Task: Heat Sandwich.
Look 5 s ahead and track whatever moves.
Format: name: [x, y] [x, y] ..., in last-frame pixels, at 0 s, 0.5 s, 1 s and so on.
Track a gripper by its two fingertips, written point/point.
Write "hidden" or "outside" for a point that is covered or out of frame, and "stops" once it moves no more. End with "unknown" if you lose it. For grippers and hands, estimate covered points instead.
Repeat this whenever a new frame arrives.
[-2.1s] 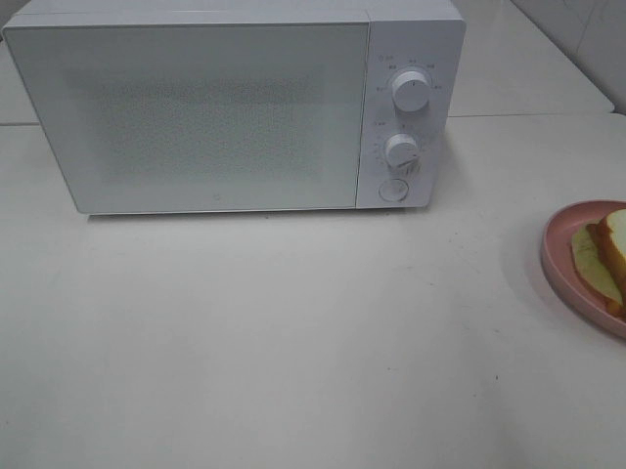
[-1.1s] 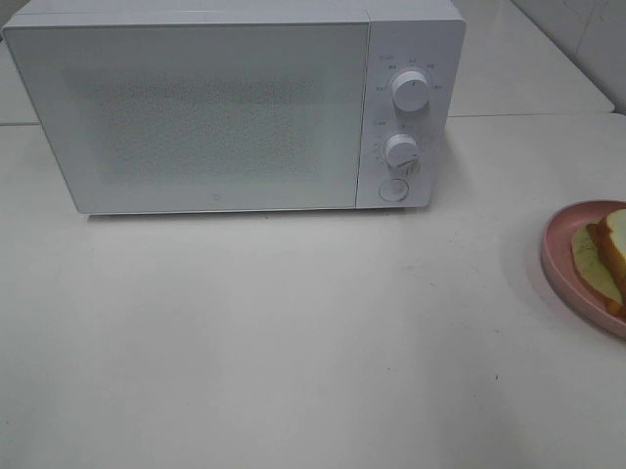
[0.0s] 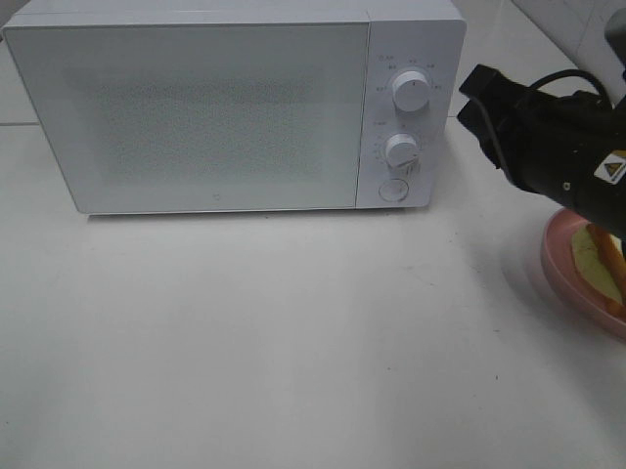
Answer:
black robot gripper: [459, 116]/[464, 121] [450, 133]/[455, 139] [442, 150]/[446, 156] [453, 153]/[455, 159] [435, 175]/[437, 181] [408, 190]/[410, 196] [390, 194]/[392, 200] [382, 193]/[383, 199] [385, 191]/[387, 197] [389, 189]/[390, 195] [390, 188]/[392, 194]

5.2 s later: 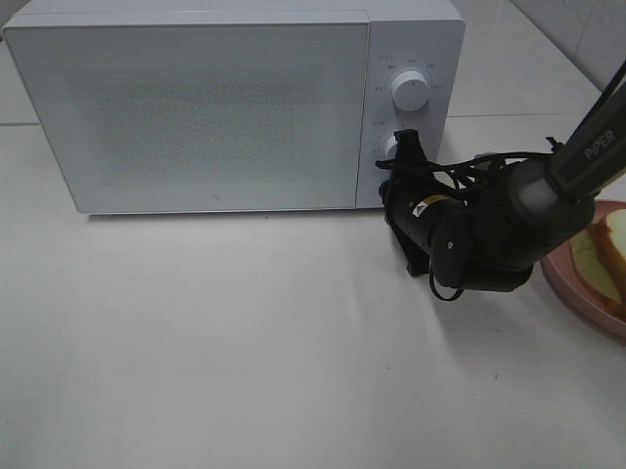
white microwave door: [201, 119] [194, 141] [161, 170] [129, 199] [113, 213] stops
black robot gripper: [390, 188]/[392, 193] [390, 186]/[392, 191] [390, 186]/[392, 191] [390, 186]/[392, 191] [390, 186]/[392, 191] [392, 184]/[394, 190] [403, 175]/[405, 181] [420, 153]/[424, 159] [438, 131]/[443, 137] [448, 125]/[454, 130] [447, 141]/[453, 145]

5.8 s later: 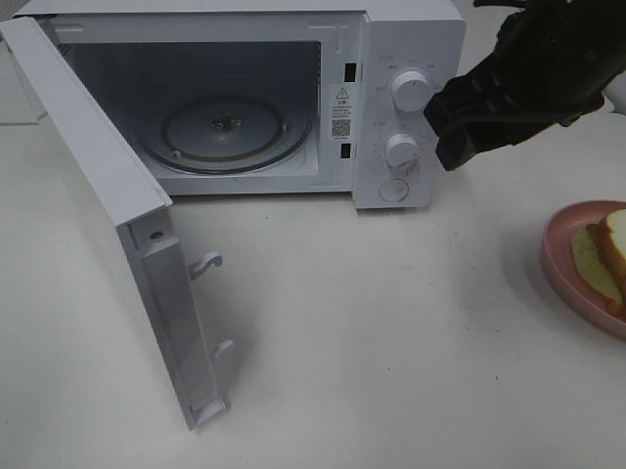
pink plate: [620, 270] [620, 270] [620, 270] [620, 270] [620, 270] [620, 270] [620, 270] [621, 270] [623, 269] [624, 261] [624, 247]
black robot gripper: [444, 168]/[452, 169] [483, 193]/[516, 193] [522, 219]/[581, 217] [530, 236]/[591, 234] [531, 251]/[589, 249] [529, 268]/[582, 265] [526, 278]/[571, 274] [534, 278]/[566, 273] [541, 279]/[562, 273] [557, 269]/[570, 263] [580, 257]/[591, 251]

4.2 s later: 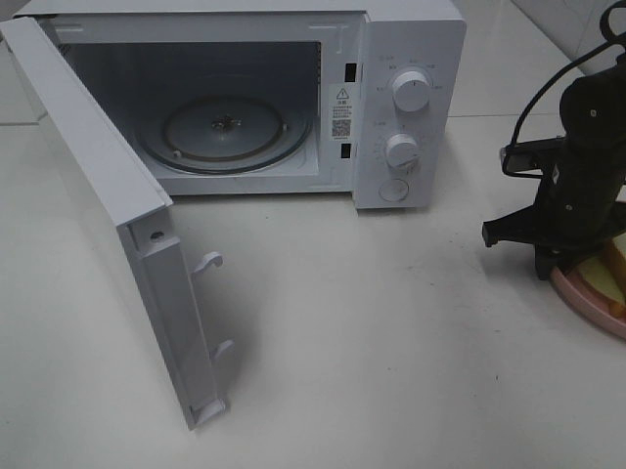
pink plate: [624, 269] [624, 256] [624, 240] [624, 233] [624, 226] [591, 243] [509, 234] [418, 233] [365, 236] [351, 228] [322, 213]
white bread sandwich: [624, 258] [624, 243] hidden hidden hidden [573, 241] [515, 217] [423, 214] [369, 216] [353, 208] [324, 194]
black robot gripper: [544, 279]/[560, 273] [566, 262]/[577, 256] [589, 253]/[600, 247] [597, 260]/[607, 254] [605, 268]/[613, 260] [597, 287]/[603, 278] [551, 277]/[555, 267] [485, 272]/[490, 262] [445, 271]/[450, 261] [433, 262]/[437, 252] [390, 245]/[395, 235]

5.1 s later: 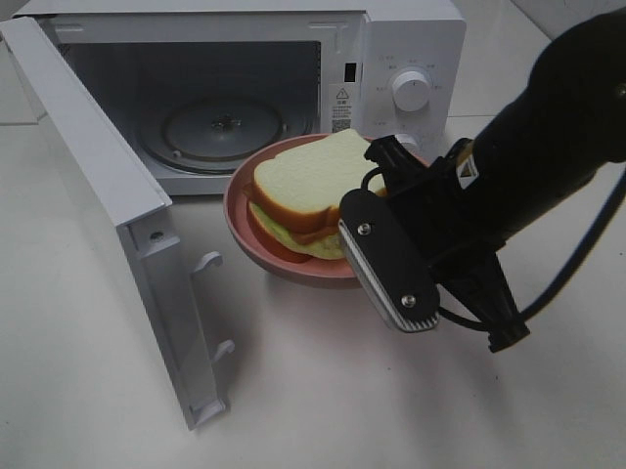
pink plate: [315, 210] [249, 187] [229, 158] [208, 129] [188, 101] [196, 106] [203, 110] [210, 119] [216, 127] stops
white bread sandwich: [317, 191] [252, 169] [232, 141] [212, 112] [192, 84] [199, 88] [205, 93] [211, 104] [217, 114] stops
black robot gripper: [379, 241]/[384, 232] [301, 219]/[306, 209] [278, 189]/[282, 179] [254, 158]/[258, 149] [231, 128]/[234, 119] [236, 134]/[239, 125] [242, 140]/[245, 131] [244, 149]/[244, 127] [246, 159]/[244, 123] [249, 170]/[247, 120] [266, 186]/[264, 127]

